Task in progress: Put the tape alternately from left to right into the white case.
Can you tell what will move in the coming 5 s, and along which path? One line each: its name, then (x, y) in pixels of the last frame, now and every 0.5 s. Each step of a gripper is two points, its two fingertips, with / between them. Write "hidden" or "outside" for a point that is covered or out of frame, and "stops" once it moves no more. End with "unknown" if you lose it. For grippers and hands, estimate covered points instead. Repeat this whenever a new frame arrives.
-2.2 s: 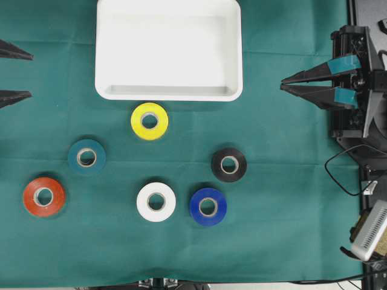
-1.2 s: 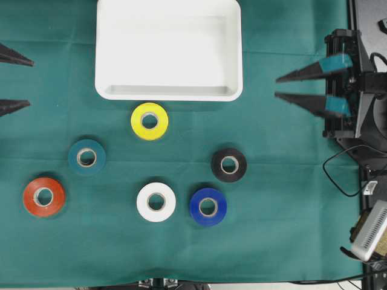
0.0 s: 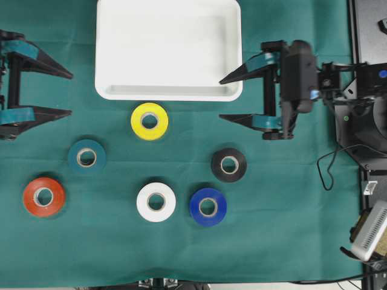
robot's left gripper: (73, 78)/(72, 114) (90, 86)/(90, 120) stops
robot's right gripper: (223, 118)/(224, 77) (210, 122)/(210, 83) (208, 122)/(209, 83) (210, 138)/(209, 99) (218, 174)/(211, 135) (216, 190)/(206, 151) (209, 203)/(200, 166) (203, 208)/(195, 173) (204, 208)/(197, 173) (202, 198)/(199, 184) (199, 197)/(197, 186)

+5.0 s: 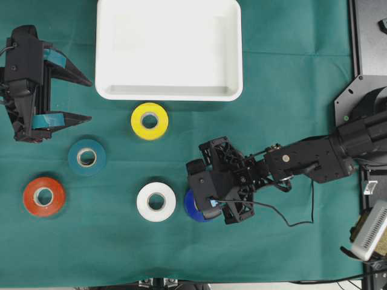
blue tape roll: (203, 203) (192, 198) (174, 160) (153, 109) (143, 79) (138, 67) stops
robot's right gripper: (199, 197)/(197, 186) (194, 199)/(192, 188) (171, 149)/(170, 138) (149, 91)/(151, 79) (140, 63)/(142, 52) (138, 55)/(141, 45) (138, 55)/(141, 44) (137, 60)/(142, 38) (136, 61)/(141, 39) (139, 98)/(141, 74) (147, 132)/(146, 108)

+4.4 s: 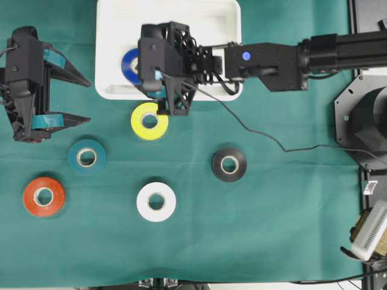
robot's left gripper: (90, 87)/(90, 120) (90, 87)/(90, 120) (89, 88)/(89, 120) (89, 88)/(89, 120) (88, 92)/(87, 124) (81, 116)/(79, 147) (76, 121)/(76, 150) (83, 126)/(84, 154) (84, 130)/(86, 158) (86, 140)/(86, 151) (84, 145)/(85, 148)
robot's right gripper: (136, 88)/(138, 65) (146, 125)/(145, 101) (162, 153)/(158, 129) (169, 161)/(165, 137) stops

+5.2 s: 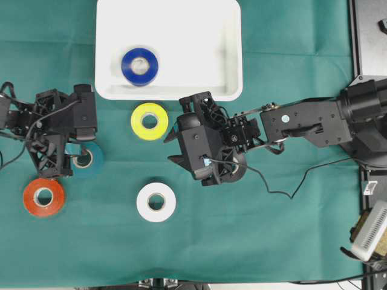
teal tape roll: (83, 158) (82, 148) (81, 139) (102, 101) (132, 61) (156, 35) (163, 29) (164, 28) stops
robot's left gripper: (86, 145)/(86, 147) (78, 141)/(79, 144) (82, 129)/(82, 132) (106, 88)/(107, 91) (135, 44)/(136, 47) (159, 21)/(159, 24) (167, 12)/(168, 14) (166, 5)/(170, 22) outside/(172, 27) (162, 7)/(168, 36) (145, 36)/(148, 65)

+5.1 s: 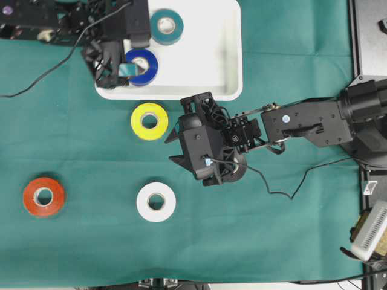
robot's left gripper: (142, 40)/(144, 70) (126, 67)/(125, 98) (111, 87)/(108, 119) (99, 93)/(96, 125) stops
robot's right gripper: (171, 162)/(167, 138) (171, 162)/(167, 138) (172, 162)/(168, 138) (173, 160)/(169, 136) (168, 164)/(163, 140) (170, 188)/(163, 164) (169, 196)/(162, 172) (160, 194)/(156, 171) (155, 194)/(152, 171) (156, 195)/(154, 172) (157, 208)/(155, 171)

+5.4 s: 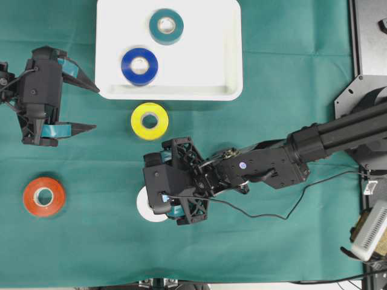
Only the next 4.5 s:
white tape roll: (156, 202) (156, 202) (157, 201) (158, 201) (158, 199) (161, 184) (172, 146) (186, 108) (196, 88) (205, 68)
robot's right gripper: (157, 209)/(154, 171) (154, 208)/(152, 172) (154, 207)/(152, 173) (152, 195)/(151, 183) (153, 191)/(152, 178) (155, 184)/(155, 171) (166, 139)/(167, 126) (190, 87)/(194, 75) (205, 59)/(210, 48) (207, 57)/(212, 47)

